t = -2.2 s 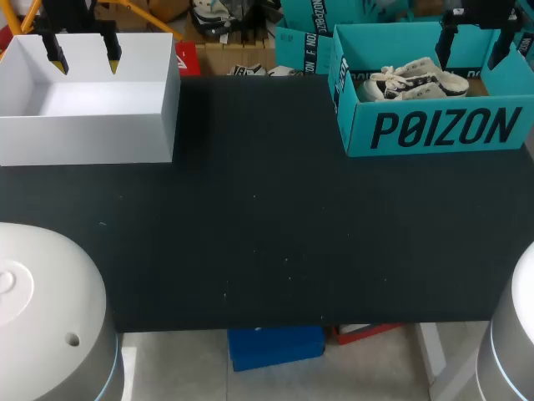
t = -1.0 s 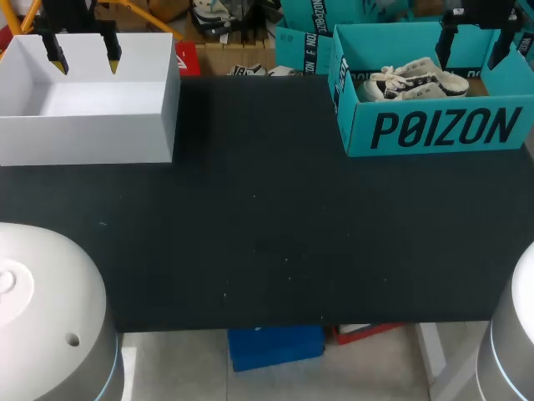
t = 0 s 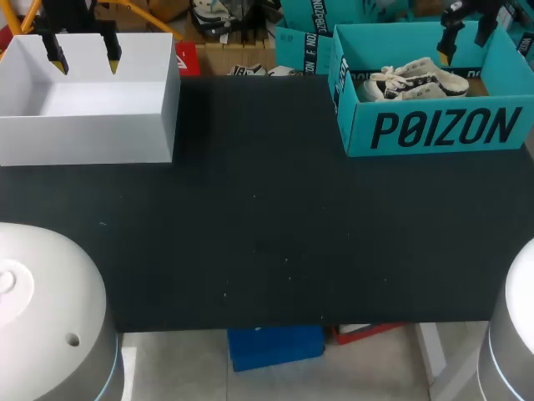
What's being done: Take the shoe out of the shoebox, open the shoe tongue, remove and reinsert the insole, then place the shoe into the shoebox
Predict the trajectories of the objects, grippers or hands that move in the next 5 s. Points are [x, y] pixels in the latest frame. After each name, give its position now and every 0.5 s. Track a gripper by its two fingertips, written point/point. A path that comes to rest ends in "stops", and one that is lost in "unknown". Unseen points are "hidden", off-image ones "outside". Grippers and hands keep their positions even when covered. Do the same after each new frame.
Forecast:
robot's right gripper: [444, 60]/[475, 43] [456, 67]/[468, 40] [464, 74]/[455, 42] [460, 73]/[444, 44] [436, 76]/[424, 49] [426, 80]/[419, 67] [428, 85]/[422, 75] [425, 101]/[420, 92] [424, 111]/[420, 103] [422, 114]/[418, 107] [420, 112]/[420, 112]

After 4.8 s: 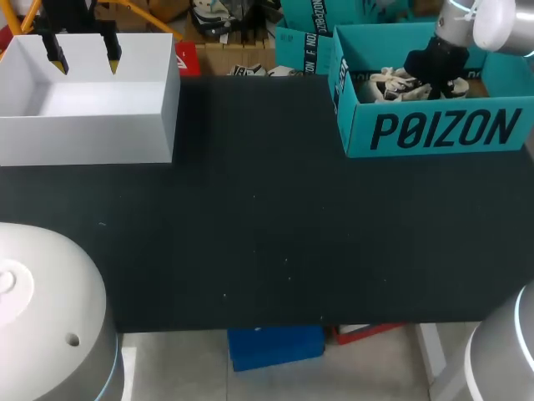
black and white canvas sneaker: [424, 107] [427, 107] [434, 97] [437, 73] [435, 56] [404, 73] [363, 104] [317, 144] [270, 184] [256, 204] [255, 208]
robot's right gripper: [421, 115]/[418, 111] [423, 108]/[423, 108] [432, 89]/[432, 89] [436, 59]/[436, 59] [433, 40]/[433, 40] [416, 45]/[416, 44] [349, 102]/[348, 101] [299, 137]/[299, 136] [270, 166]/[270, 166] [261, 189]/[261, 188] [261, 194]/[260, 191]

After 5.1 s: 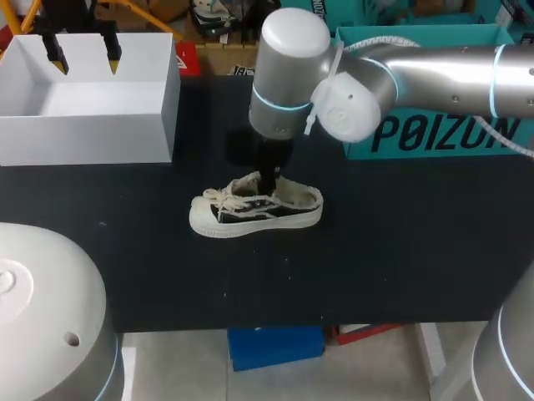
robot's right gripper: [261, 195]/[261, 189] [271, 190]/[268, 160] [299, 172]/[289, 139] [312, 173]/[302, 138] [312, 173]/[301, 137] [308, 183]/[298, 147] [317, 200]/[309, 163] [316, 210]/[310, 176] [316, 216]/[311, 183] [310, 222]/[305, 191] [303, 225]/[299, 194]

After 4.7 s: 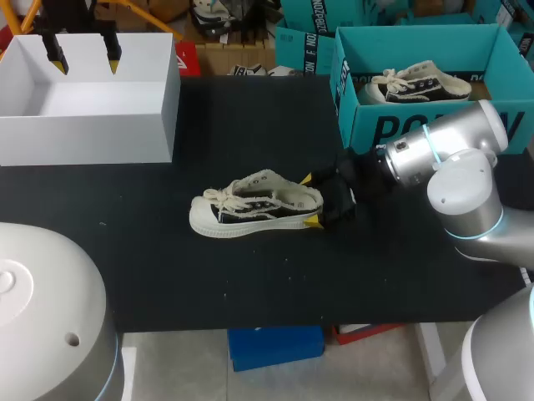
robot's left gripper: [68, 69]/[111, 68] [68, 69]/[111, 68] [69, 68]/[113, 68] [97, 83]/[144, 83] [145, 124]/[193, 125] [155, 126]/[203, 129] [171, 117]/[217, 124] [215, 146]/[258, 161] [235, 169]/[276, 180] [240, 182]/[278, 193] [243, 189]/[280, 201]

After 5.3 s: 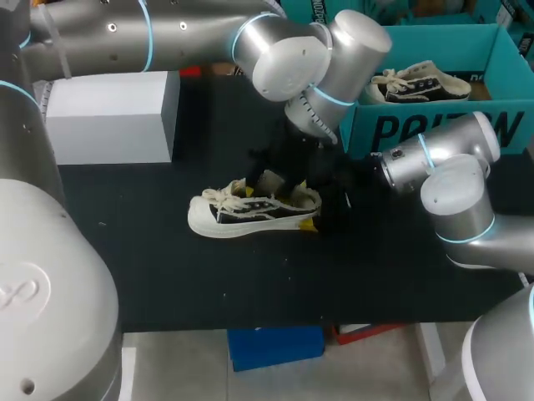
robot's left gripper: [250, 191]/[273, 199] [264, 195]/[265, 195] [263, 186]/[264, 186] [257, 172]/[258, 172] [243, 169]/[244, 169] [223, 173]/[224, 173] [213, 185]/[214, 185] [207, 193]/[207, 193] [195, 183]/[225, 182] [195, 154]/[235, 162] [222, 127]/[250, 146]

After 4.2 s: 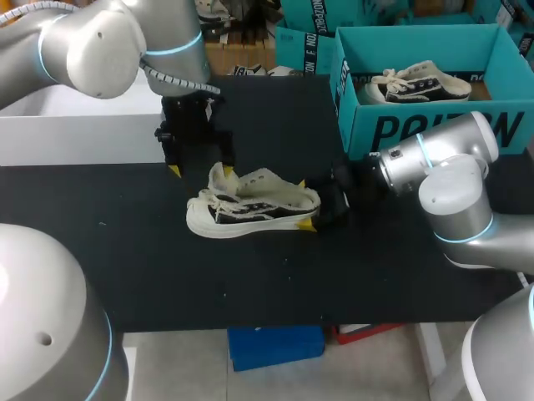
robot's left gripper: [190, 171]/[230, 171] [206, 141]/[242, 155] [231, 121]/[251, 144] [242, 119]/[243, 143] [245, 124]/[245, 134] [245, 129]/[245, 129] [249, 132]/[249, 132] [258, 154]/[258, 154] [263, 174]/[263, 174] [269, 189]/[269, 189] [268, 201]/[268, 201]

